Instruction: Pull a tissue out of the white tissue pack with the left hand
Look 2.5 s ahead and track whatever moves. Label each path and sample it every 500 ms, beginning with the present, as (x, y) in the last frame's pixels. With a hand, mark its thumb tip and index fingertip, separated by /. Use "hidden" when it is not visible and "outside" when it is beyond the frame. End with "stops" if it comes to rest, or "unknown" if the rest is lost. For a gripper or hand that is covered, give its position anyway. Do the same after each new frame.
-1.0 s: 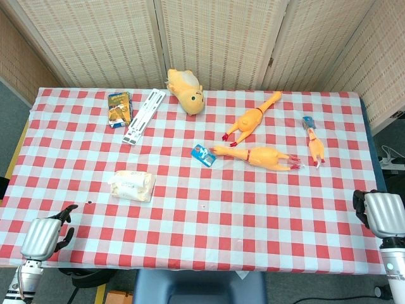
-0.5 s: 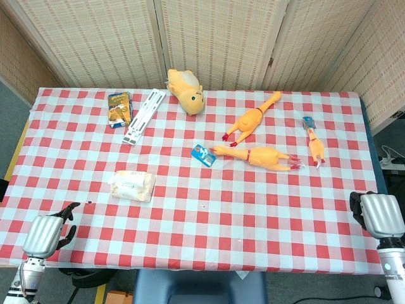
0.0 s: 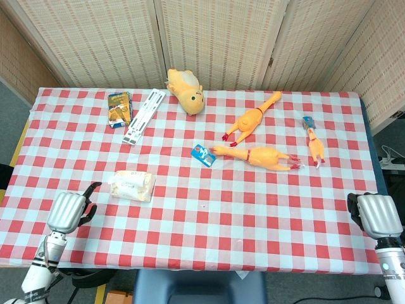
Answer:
white tissue: (128, 181) (128, 181) (130, 183) (130, 184) (118, 186) (77, 196)
left hand: (95, 205)/(101, 183) (114, 193)/(120, 174) (119, 187)/(121, 180) (117, 184)/(118, 181) (95, 179)/(96, 176) (54, 197)/(54, 194)

